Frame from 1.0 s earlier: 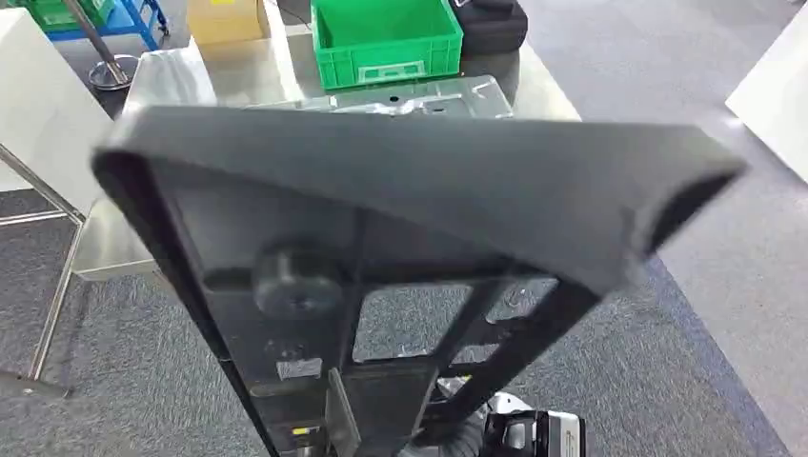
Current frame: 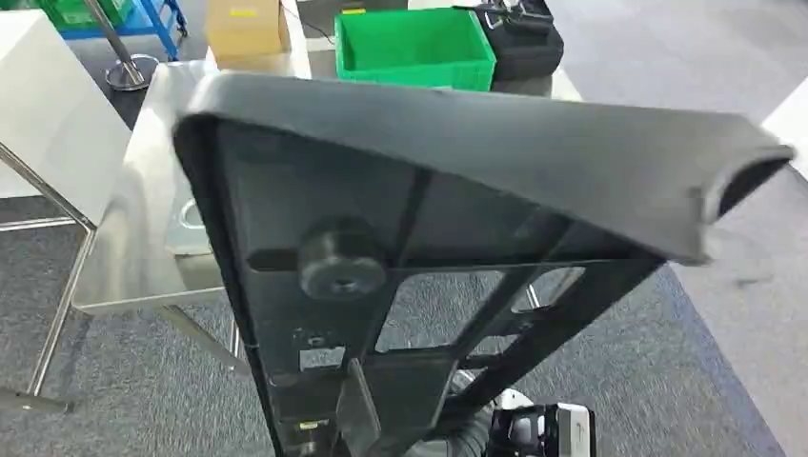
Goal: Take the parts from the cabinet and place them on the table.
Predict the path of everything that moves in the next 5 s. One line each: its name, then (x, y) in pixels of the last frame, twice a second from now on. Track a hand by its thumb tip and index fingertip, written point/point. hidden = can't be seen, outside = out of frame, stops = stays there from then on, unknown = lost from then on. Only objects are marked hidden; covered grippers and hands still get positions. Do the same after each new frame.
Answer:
black plastic panel: (423, 285) (457, 285) (524, 141) (509, 139) (481, 147) (425, 192) (424, 213) (434, 214) (431, 216) (445, 217) (443, 219)
right robot hand: (412, 442)/(462, 376) (432, 452)/(487, 385) (447, 290)/(504, 255) (481, 217)/(511, 185) (498, 168)/(501, 139) (463, 209)/(447, 179) (459, 235)/(457, 179) (527, 271)/(551, 186) (651, 333)/(684, 240) outside outside

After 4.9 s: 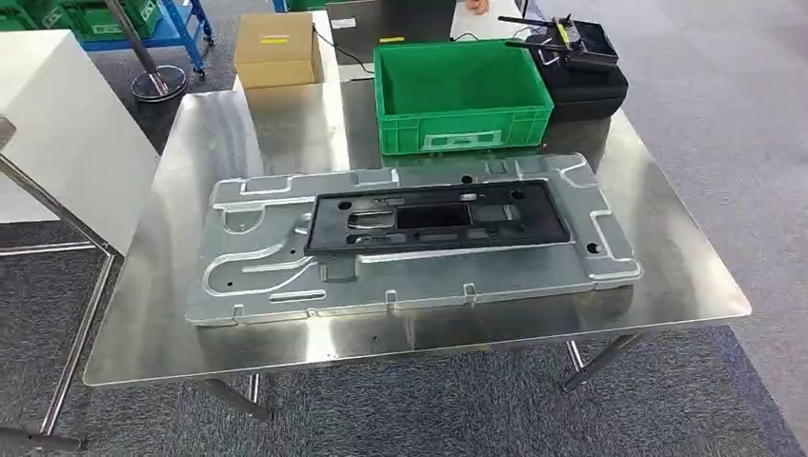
black plastic panel: (437, 217) (467, 225) (490, 229) (492, 217) (477, 188) (476, 156) (466, 128) (461, 101) (455, 84) (432, 75) (398, 69)

